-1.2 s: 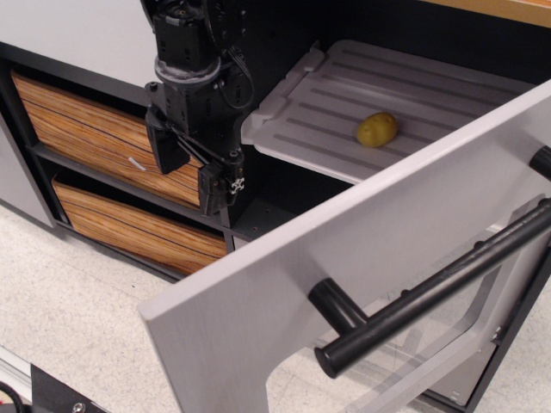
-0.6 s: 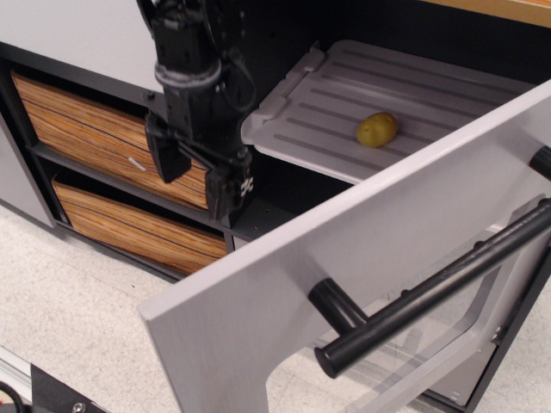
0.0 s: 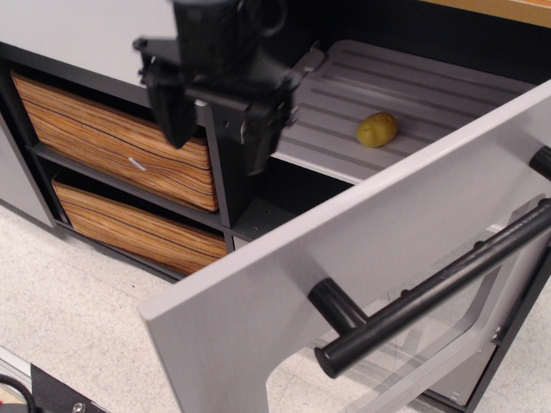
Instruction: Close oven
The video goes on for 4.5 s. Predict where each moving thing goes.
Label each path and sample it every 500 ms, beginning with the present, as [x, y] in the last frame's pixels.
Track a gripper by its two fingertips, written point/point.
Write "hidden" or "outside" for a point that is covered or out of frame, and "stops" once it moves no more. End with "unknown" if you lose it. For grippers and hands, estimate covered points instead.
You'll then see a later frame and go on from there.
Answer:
grey oven door with window and black handle: [375, 303] [375, 303] [375, 303] [371, 298] [364, 289] [362, 256] [362, 207] [363, 165] [367, 158] [367, 158]
black robot gripper: [178, 147]/[252, 175] [215, 117]/[320, 129] [266, 94]/[390, 99] [303, 113]/[420, 131] [314, 135]/[420, 173] [304, 154]/[399, 197] [281, 171]/[364, 210] [264, 186]/[337, 222] [270, 191]/[336, 223] [266, 189]/[332, 216]

